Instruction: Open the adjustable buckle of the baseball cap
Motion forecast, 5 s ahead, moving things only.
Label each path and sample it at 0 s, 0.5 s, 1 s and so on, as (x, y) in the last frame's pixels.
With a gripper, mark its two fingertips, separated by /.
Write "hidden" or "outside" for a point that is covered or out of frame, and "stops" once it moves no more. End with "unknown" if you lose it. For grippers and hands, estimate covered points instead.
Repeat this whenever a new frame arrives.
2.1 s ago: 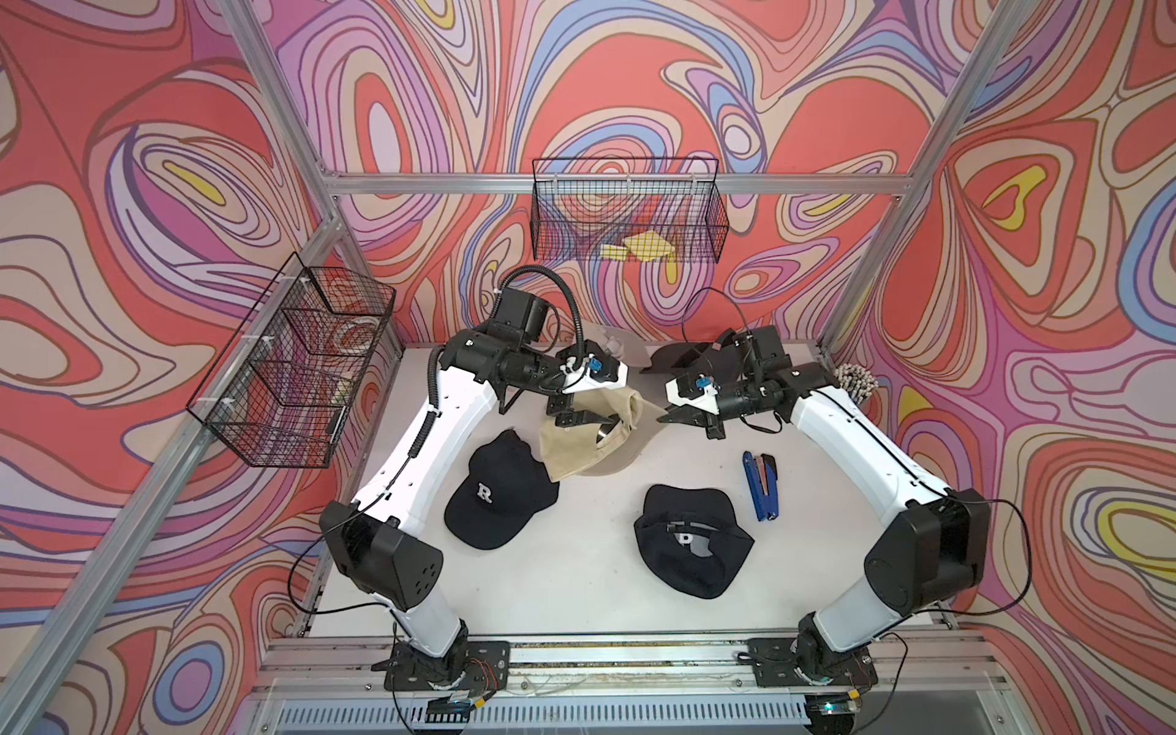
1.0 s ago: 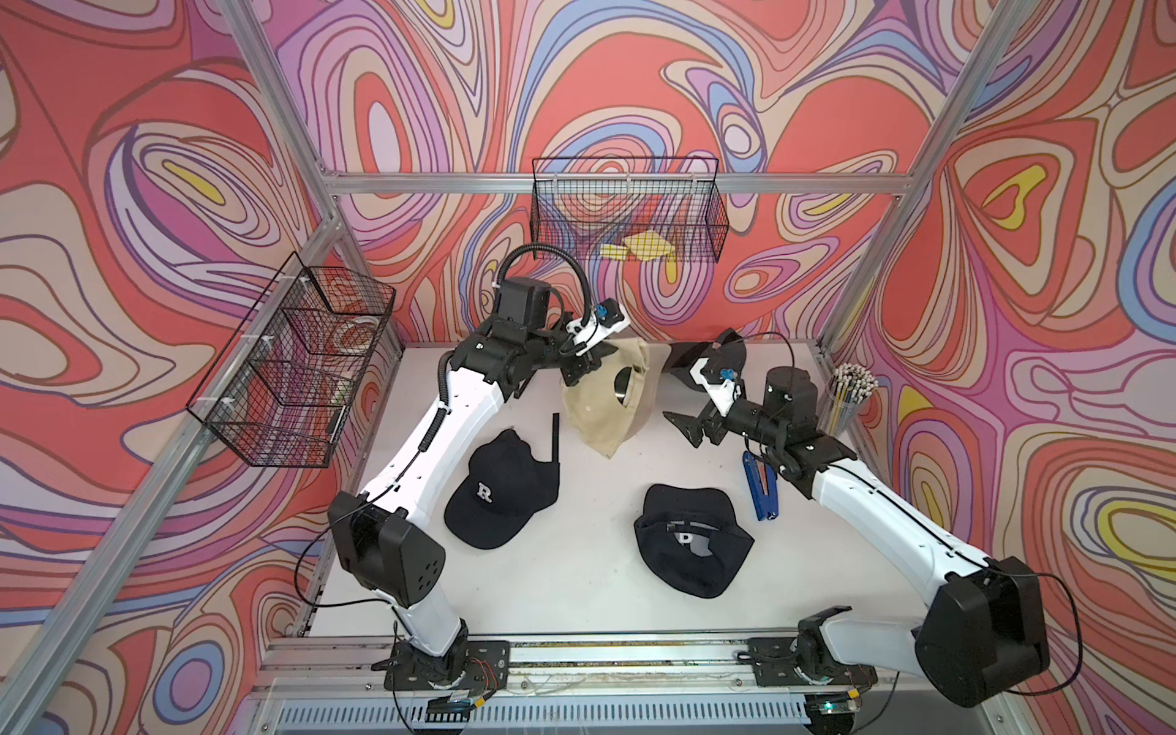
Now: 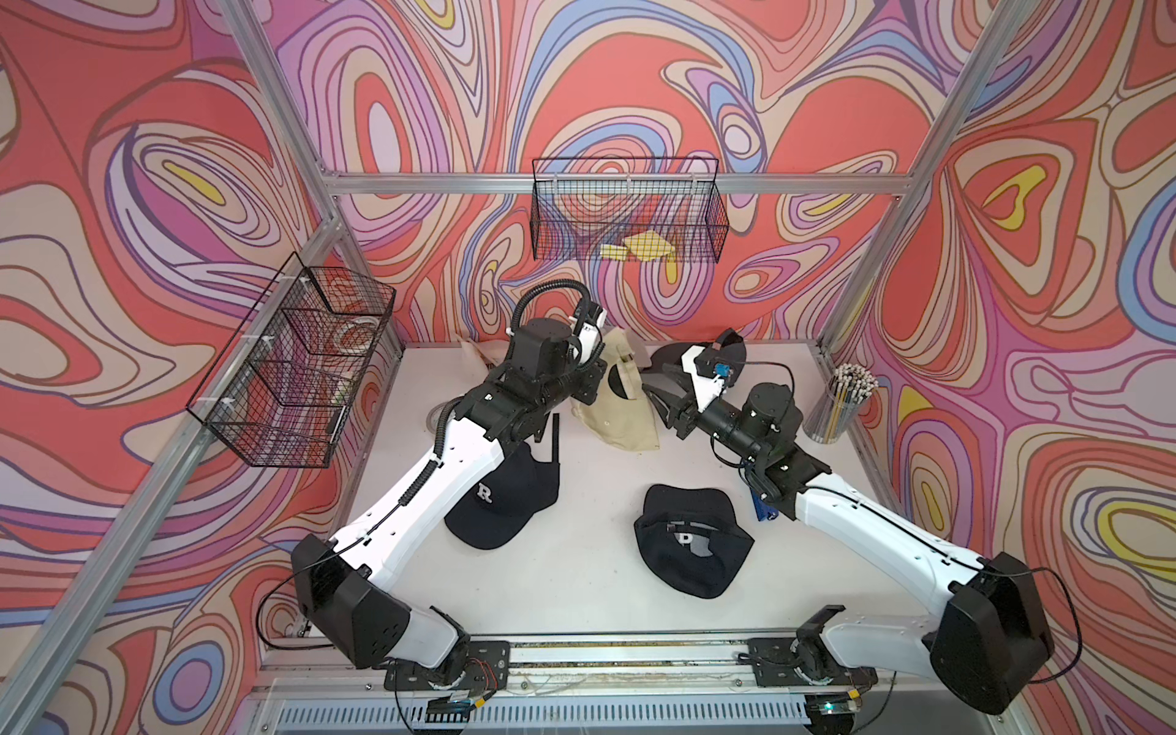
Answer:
robot's left gripper: (597, 354)/(599, 354) (593, 358)/(595, 358) (596, 363)/(598, 363) (599, 359)/(600, 360) (598, 359)/(600, 360) (598, 359)/(600, 360) (598, 358)/(599, 359) (599, 356)/(600, 356) (610, 362)/(611, 362) (614, 368)/(616, 368) (609, 366)/(618, 370)
robot's right gripper: (643, 385)/(663, 367) (626, 376)/(643, 360) (601, 364)/(619, 350) (614, 350)/(626, 343) (621, 344)/(624, 342) (633, 360)/(635, 359) (655, 367)/(656, 366) (646, 387)/(665, 373) (647, 386)/(659, 373) (642, 393)/(649, 384) (644, 390)/(644, 390)

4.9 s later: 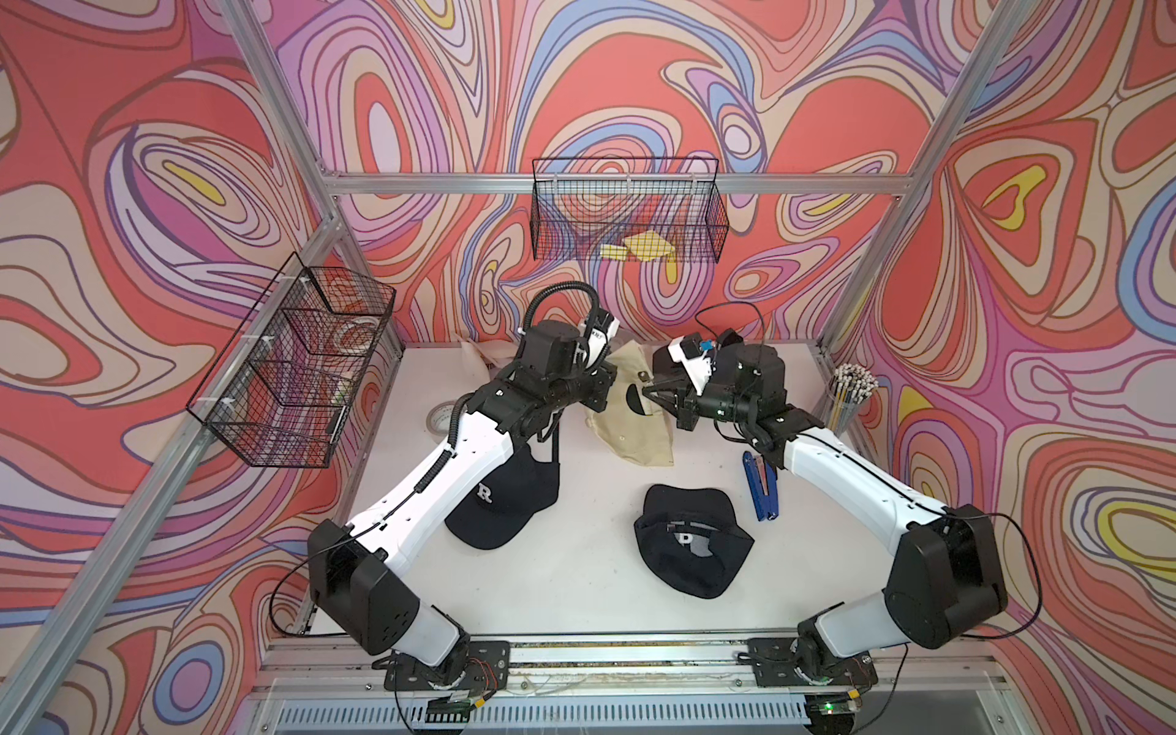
tan baseball cap: (630, 406) (633, 429) (633, 435) (634, 437) (632, 439) (631, 435) (630, 430) stops
robot's left gripper: (613, 367)/(616, 369) (593, 368)/(617, 379) (607, 375)/(634, 406) (621, 384)/(634, 408) (622, 391)/(632, 407) (632, 397)/(633, 398) (634, 394)/(634, 395) stops

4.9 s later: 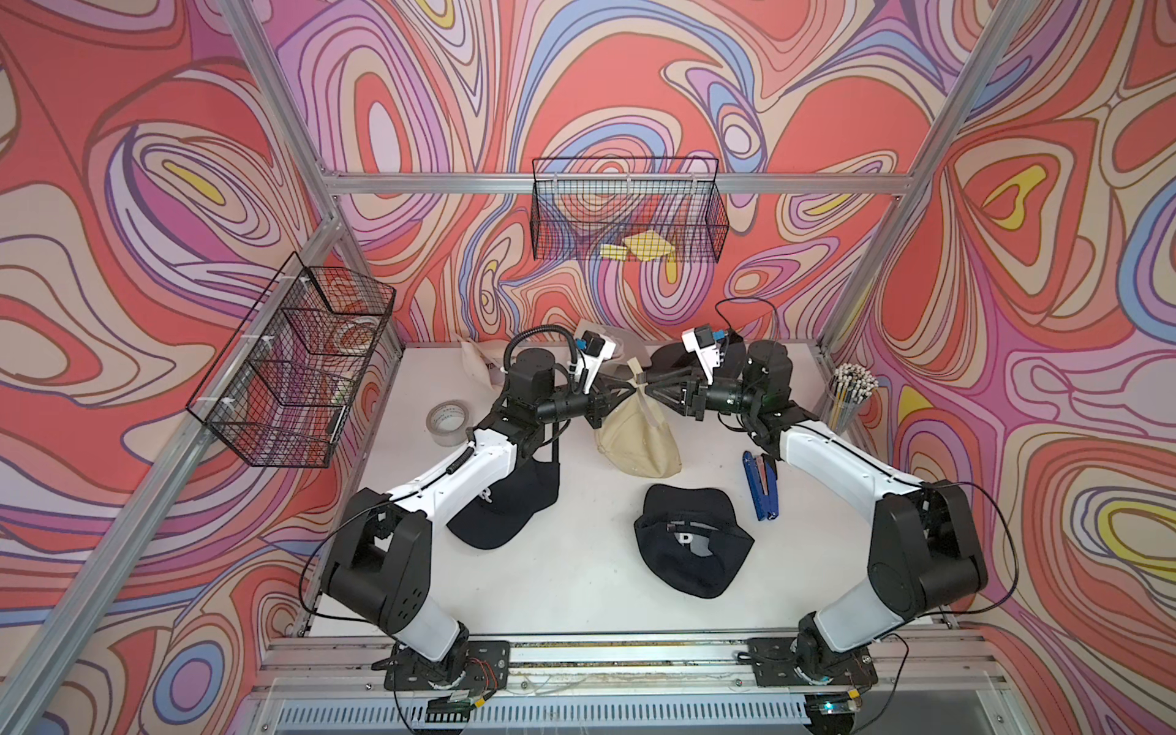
tan baseball cap: (638, 428) (638, 428) (639, 428) (634, 426) (630, 423) (625, 421) (616, 413) (586, 429) (557, 447) (555, 465) (566, 474)
robot's left gripper: (636, 387)/(637, 388) (637, 387)/(638, 388) (637, 386)/(643, 392) (638, 384)/(646, 394) (644, 384)/(644, 385) (636, 372)/(637, 372) (622, 360)/(623, 360) (587, 378)/(588, 378) (526, 403)/(528, 404) (514, 414)/(544, 418) (535, 398)/(563, 407)
robot's right gripper: (647, 388)/(649, 383) (647, 388)/(647, 385) (647, 391)/(647, 390) (642, 393)/(642, 392) (637, 390)/(637, 390) (640, 403)/(640, 403) (651, 410)/(672, 395) (663, 414)/(690, 406) (661, 408)/(686, 402) (653, 391)/(679, 389) (642, 386)/(664, 378)

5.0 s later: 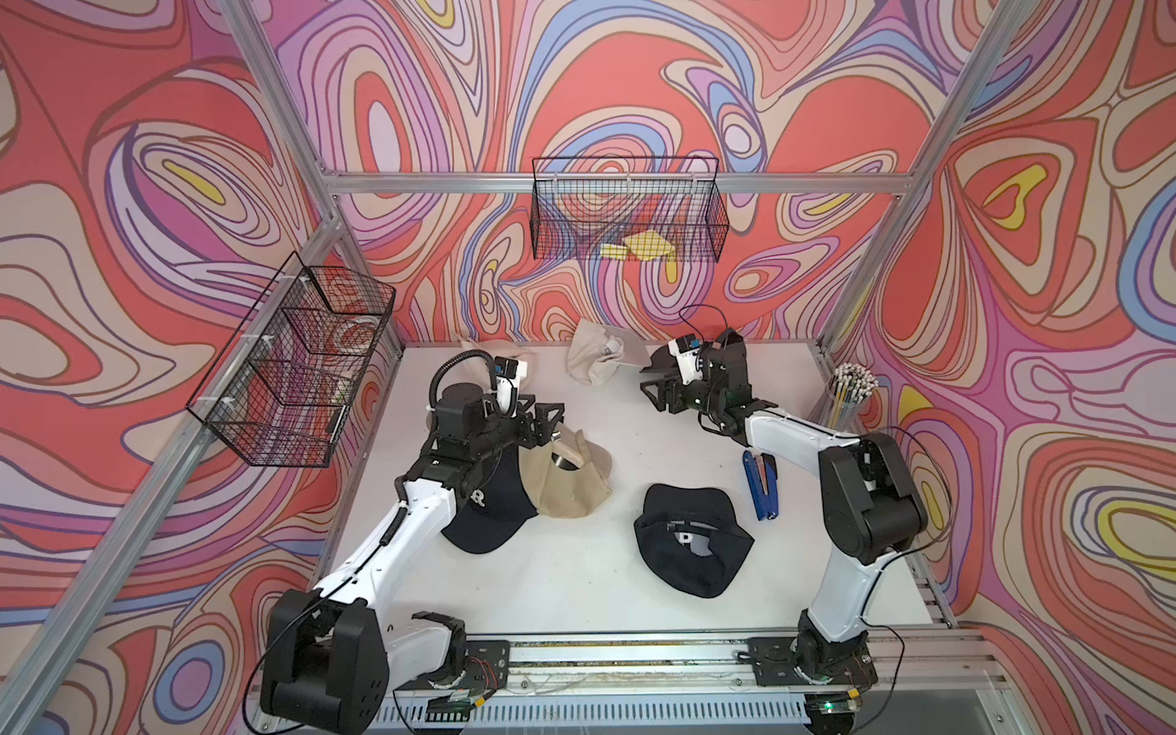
cream baseball cap: (605, 353) (604, 353) (603, 353) (598, 351) (587, 346) (572, 362) (584, 389) (595, 415) (603, 432) stops
robot's left gripper: (535, 398)/(563, 407) (547, 411)/(571, 423) (551, 415)/(573, 426) (551, 415)/(573, 427) (550, 413)/(572, 425) (546, 404)/(569, 408) (555, 404)/(581, 411) (550, 404)/(580, 413) (556, 405)/(585, 413) (573, 403)/(588, 407) (583, 395)/(584, 396)
robot's right gripper: (642, 386)/(664, 378) (634, 390)/(652, 373) (631, 371)/(643, 356) (619, 367)/(627, 355) (619, 362)/(620, 361) (611, 370)/(612, 369) (628, 410)/(628, 408) (641, 431)/(642, 430) (649, 440)/(650, 438) (652, 448)/(653, 446) (650, 451)/(661, 427)

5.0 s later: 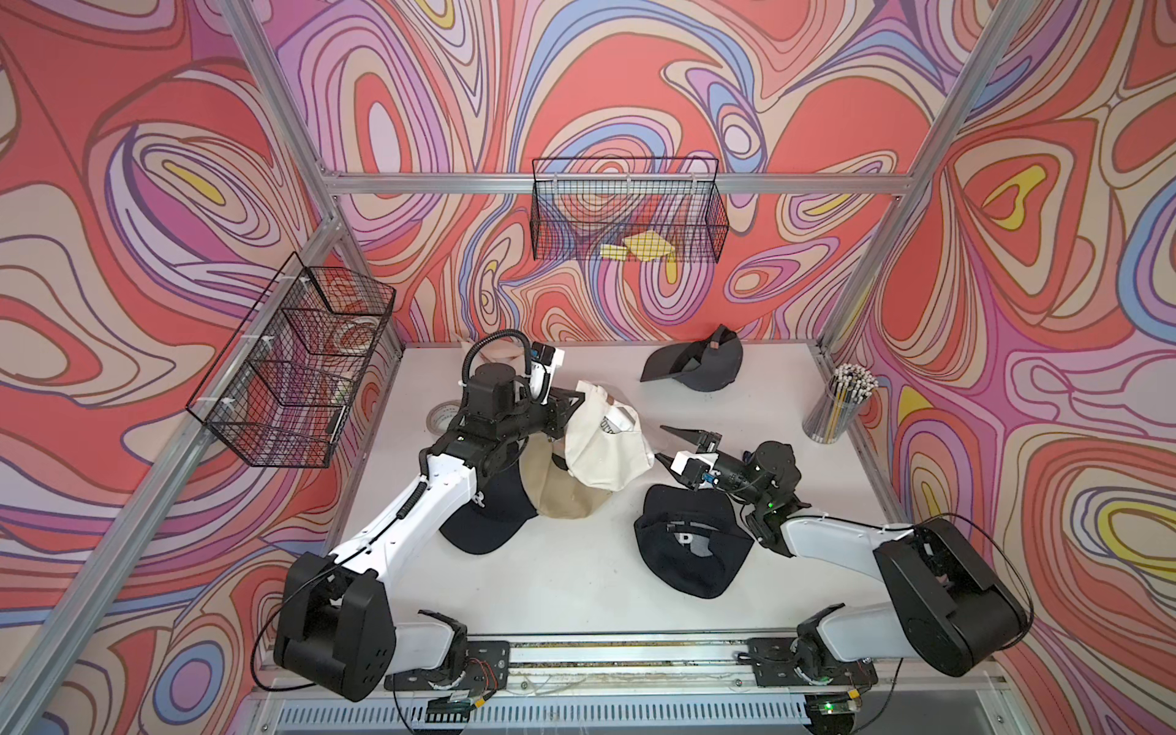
cream baseball cap: (608, 439) (588, 422) (613, 432) (617, 435) (622, 442) (627, 449) (627, 452) (624, 449) (624, 451) (628, 449) (618, 440)
robot's left gripper: (583, 395)/(584, 396) (592, 382)/(594, 383) (605, 389)/(606, 390) (621, 391)/(622, 392) (630, 399)/(631, 399) (635, 404)/(636, 405) (638, 407)/(639, 408) (637, 406)/(638, 407) (632, 405)/(633, 406) (633, 406)/(634, 407) (622, 397)/(624, 398)
robot's right gripper: (650, 451)/(661, 427) (663, 459)/(683, 425) (664, 439)/(683, 416) (658, 428)/(674, 411) (651, 417)/(666, 400) (645, 415)/(659, 397) (645, 414)/(654, 400) (651, 407)/(652, 405) (659, 411)/(659, 410) (662, 413)/(663, 411) (671, 410)/(672, 409)

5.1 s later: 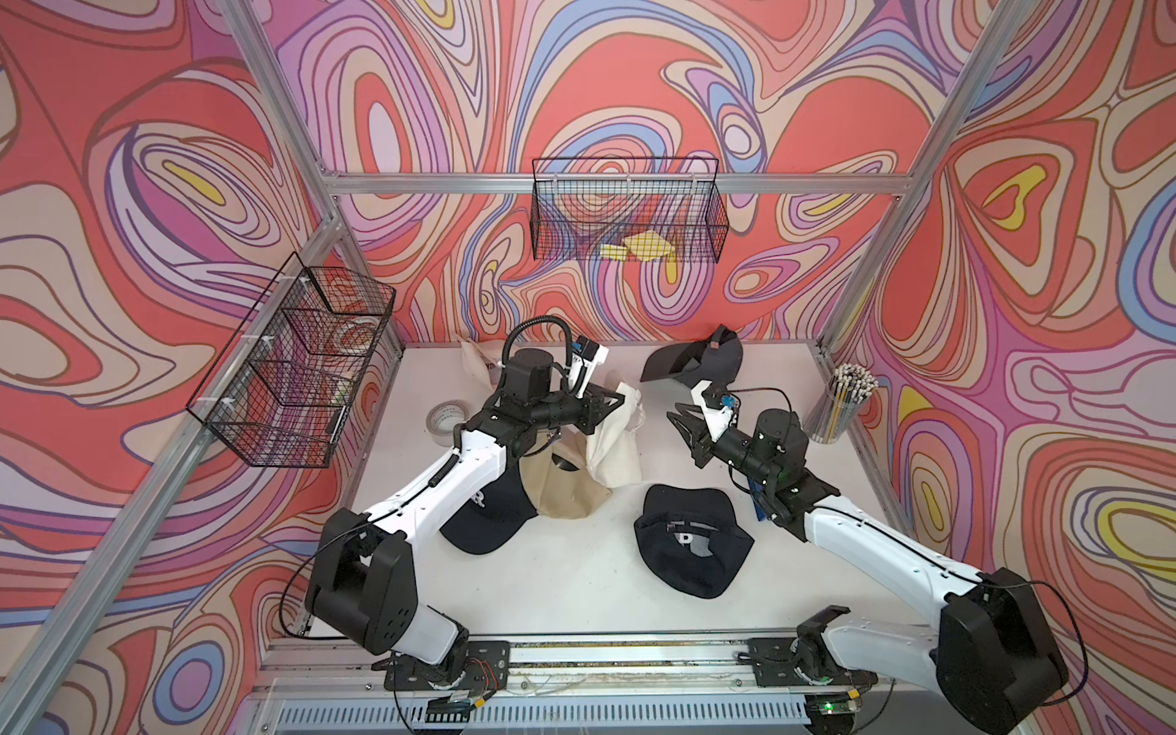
robot's right gripper: (668, 413)/(675, 406) (646, 412)/(659, 395) (643, 409)/(652, 398) (646, 398)/(656, 390) (651, 394)/(652, 392) (659, 396)/(659, 396) (666, 396)/(667, 396) (679, 391)/(679, 391) (653, 412)/(667, 394) (646, 417)/(657, 397) (644, 410)/(651, 396)

